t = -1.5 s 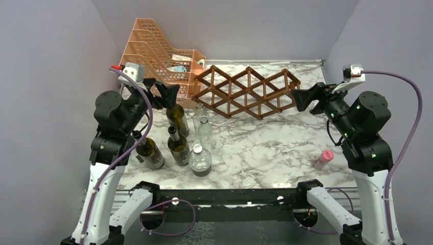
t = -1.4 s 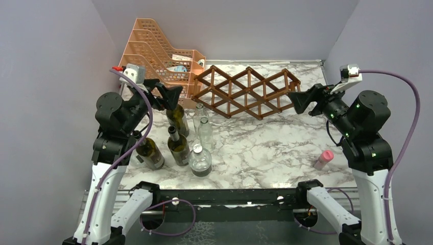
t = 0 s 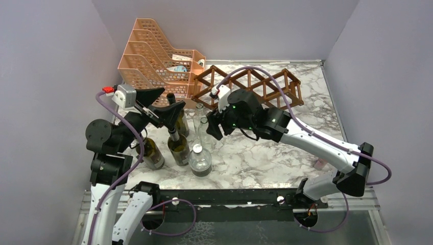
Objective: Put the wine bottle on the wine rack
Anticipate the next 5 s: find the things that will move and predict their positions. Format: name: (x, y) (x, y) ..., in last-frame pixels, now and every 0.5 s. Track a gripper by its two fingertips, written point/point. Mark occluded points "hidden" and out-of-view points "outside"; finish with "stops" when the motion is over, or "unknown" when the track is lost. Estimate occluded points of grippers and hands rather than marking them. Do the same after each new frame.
clear glass bottle: (206, 135) (206, 135) (206, 135) (213, 134) (226, 130) (239, 127) (241, 129) (240, 128) (239, 120) (239, 99) (239, 98)
robot's left gripper: (164, 86)/(183, 99) (164, 87)/(184, 99) (166, 87)/(186, 99) (183, 88)/(197, 106) (221, 103)/(230, 122) (240, 115)/(245, 135) (245, 121)/(247, 141) (247, 124)/(247, 139) (243, 106)/(244, 122) (243, 93)/(242, 106) (242, 95)/(239, 106)
robot's right gripper: (207, 130)/(217, 120) (199, 124)/(207, 117) (200, 123)/(204, 119) (219, 118)/(224, 115) (240, 113)/(246, 111) (249, 111)/(254, 108) (245, 119)/(250, 115) (249, 121)/(254, 116) (261, 113)/(274, 103) (249, 108)/(266, 101) (237, 111)/(254, 105)

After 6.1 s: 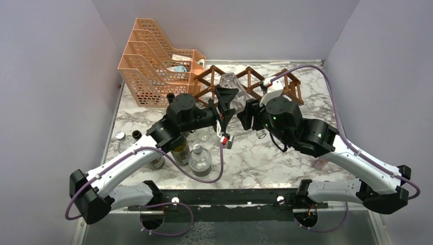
clear glass bottle: (240, 99) (252, 111) (253, 132) (239, 133) (235, 128) (232, 121) (231, 111) (230, 106) (229, 103) stops
robot's left gripper: (239, 90)/(236, 109) (205, 77)/(223, 100) (203, 85)/(222, 103) (204, 90)/(222, 108) (205, 91)/(222, 110) (204, 91)/(221, 110) (202, 91)/(220, 110) (202, 91)/(220, 110) (202, 91)/(220, 110) (201, 91)/(219, 109) (198, 91)/(217, 108)
robot's right gripper: (240, 113)/(253, 110) (250, 122)/(263, 120) (251, 144)/(262, 140) (236, 141)/(246, 139) (230, 136)/(240, 137) (227, 127)/(237, 129) (225, 117)/(235, 119) (224, 110)/(233, 112) (223, 109)/(232, 111) (220, 108)/(234, 111) (226, 108)/(240, 110)

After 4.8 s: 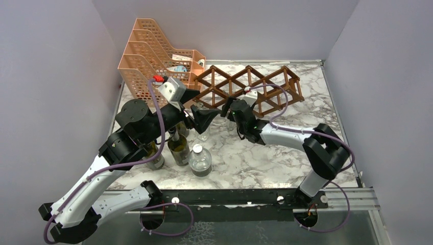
clear glass bottle: (201, 123) (201, 123) (201, 123) (201, 123) (201, 123) (201, 123) (219, 133) (244, 146) (253, 146) (258, 138) (258, 135)
robot's left gripper: (200, 91)/(218, 109) (191, 90)/(212, 106) (170, 96)/(193, 109) (169, 99)/(192, 112) (170, 102)/(193, 114) (172, 102)/(195, 115) (188, 102)/(208, 118) (213, 113)/(228, 128) (233, 124)/(245, 143) (245, 126)/(255, 146) (250, 129)/(258, 148)
robot's right gripper: (223, 107)/(237, 110) (229, 114)/(243, 113) (213, 117)/(222, 111) (194, 114)/(203, 108) (197, 114)/(202, 108) (196, 112)/(199, 109) (216, 120)/(220, 116) (245, 131)/(250, 128) (258, 131)/(264, 129) (268, 126)/(273, 125) (269, 122)/(274, 122)

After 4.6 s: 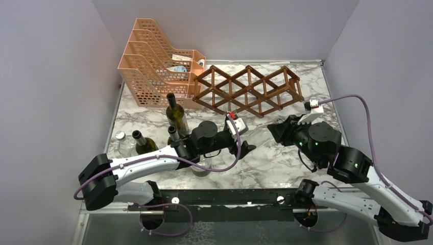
clear glass bottle: (258, 137) (259, 134) (260, 132) (258, 134) (250, 135) (248, 137) (246, 136) (251, 129) (266, 124) stops
robot's left gripper: (247, 127)/(256, 146) (251, 130)/(259, 147) (251, 129)/(257, 143) (249, 127)/(251, 141) (253, 128)/(250, 140) (251, 133)/(247, 143) (248, 132)/(245, 143) (247, 124)/(246, 142) (234, 106)/(245, 127) (226, 99)/(245, 118) (227, 109)/(246, 127)
robot's right gripper: (269, 125)/(274, 124) (269, 122)/(274, 122) (269, 121)/(279, 121) (275, 124)/(289, 121) (256, 141)/(271, 133) (251, 151)/(264, 143) (249, 152)/(259, 146) (254, 139)/(266, 134) (264, 138)/(277, 136) (265, 139)/(278, 138) (266, 140)/(278, 140)

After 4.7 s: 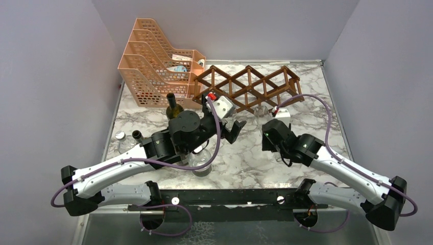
clear glass bottle: (268, 127) (267, 126) (266, 125) (264, 117) (261, 108) (258, 102) (256, 98) stops
robot's left gripper: (226, 102)/(245, 121) (229, 111)/(247, 129) (232, 113)/(249, 132) stops
robot's right gripper: (264, 141)/(277, 140) (263, 136)/(275, 138) (261, 134)/(272, 136) (259, 125)/(269, 127) (257, 119)/(266, 121) (254, 112)/(263, 114) (252, 107)/(261, 109) (252, 106)/(266, 109) (258, 110)/(274, 111) (261, 119)/(267, 119) (258, 113)/(264, 113)

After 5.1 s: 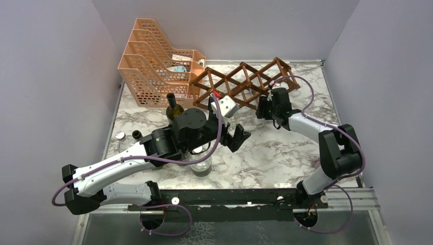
green wine bottle: (179, 147) (179, 147) (179, 147) (179, 147) (179, 147) (179, 147) (190, 137) (218, 143) (236, 145) (247, 140) (253, 137)
robot's left gripper: (233, 114)/(250, 133) (226, 109)/(245, 127) (208, 96)/(230, 113) (178, 79)/(205, 95) (155, 77)/(184, 88) (143, 80)/(172, 89) (147, 81)/(176, 90) (175, 95)/(201, 106) (197, 112)/(218, 125) (226, 123)/(241, 141) (243, 133)/(254, 153)
robot's right gripper: (257, 113)/(266, 113) (261, 109)/(273, 109) (244, 120)/(254, 117) (204, 129)/(213, 118) (172, 137)/(179, 122) (168, 131)/(171, 125) (182, 123)/(186, 118) (213, 126)/(218, 122) (234, 126)/(239, 123) (251, 120)/(257, 117) (263, 112)/(269, 110)

